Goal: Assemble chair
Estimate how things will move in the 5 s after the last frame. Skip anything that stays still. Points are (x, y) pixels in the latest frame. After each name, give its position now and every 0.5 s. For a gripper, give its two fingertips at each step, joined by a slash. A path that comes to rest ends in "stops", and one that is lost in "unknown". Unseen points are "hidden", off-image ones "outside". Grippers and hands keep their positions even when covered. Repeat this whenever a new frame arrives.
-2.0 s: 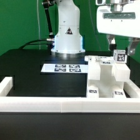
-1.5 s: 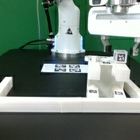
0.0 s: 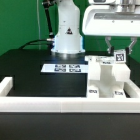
white cube nut with tags: (120, 56) (120, 57) (121, 57) (123, 57) stops
white chair assembly: (107, 76) (108, 76) (108, 76) (109, 76) (109, 76) (109, 76) (109, 76) (109, 76) (109, 76) (109, 76) (111, 77)
gripper: (114, 53)/(125, 53) (116, 53)/(126, 54) (117, 52)/(125, 54) (120, 52)/(125, 54) (117, 52)/(128, 55) (117, 52)/(139, 54) (115, 53)/outside (113, 54)/(137, 55) (117, 54)/(133, 54) (119, 54)/(130, 55) (120, 54)/(130, 55)

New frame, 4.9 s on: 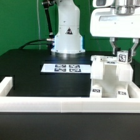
white cube nut with tags: (123, 57) (125, 57) (126, 58) (126, 58) (127, 58) (127, 58) (127, 58) stops
gripper: (120, 54)/(130, 55) (121, 54)/(128, 56) (119, 54)/(131, 56) (116, 53)/(138, 55) (117, 55)/outside (115, 55)/(139, 55) (122, 55)/(132, 55) (122, 55)/(133, 56) (123, 55)/(132, 56) (124, 55)/(130, 56) (126, 54)/(129, 56)

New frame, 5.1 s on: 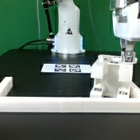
gripper: (126, 54)/(129, 56) (124, 54)/(135, 57) (120, 55)/outside (116, 56)/outside (116, 56)/(137, 56) (121, 56)/(132, 56) (122, 56)/(132, 56) (123, 55)/(131, 57) (126, 55)/(129, 57) (124, 55)/(132, 58) (122, 56)/outside

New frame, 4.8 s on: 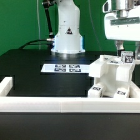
gripper: (123, 56)/(137, 58) (120, 56)/outside (115, 56)/outside (114, 56)/(139, 56) (121, 56)/(132, 56) (121, 56)/(131, 57) (122, 56)/(130, 57) (116, 52)/(135, 53) (114, 44)/(134, 44) (114, 45)/(133, 45) (111, 45)/(132, 45)

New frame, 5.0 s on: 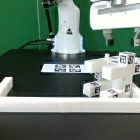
gripper: (111, 45)/(132, 45) (104, 42)/(126, 41) (101, 44)/(125, 43) (100, 45)/(122, 44) (93, 48)/(113, 47) (92, 49)/(112, 48) (91, 54)/(108, 53) (92, 55)/(108, 54) (94, 56)/(110, 55) (92, 64)/(107, 63) (92, 68)/(107, 68)

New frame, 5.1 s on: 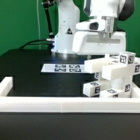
white cube nut with tags: (100, 75) (100, 75) (100, 75) (100, 75) (100, 75) (97, 75) (88, 70) (87, 61) (89, 50) (92, 37) (93, 38)
gripper: (92, 68)/(107, 68) (89, 70)/(104, 69) (91, 70)/(107, 69) (92, 72)/(107, 71) (91, 76)/(106, 75) (95, 76)/(102, 75) (84, 73)/(92, 73) (84, 55)/(92, 55) (85, 50)/(94, 49) (88, 37)/(96, 37) (94, 39)/(102, 40)

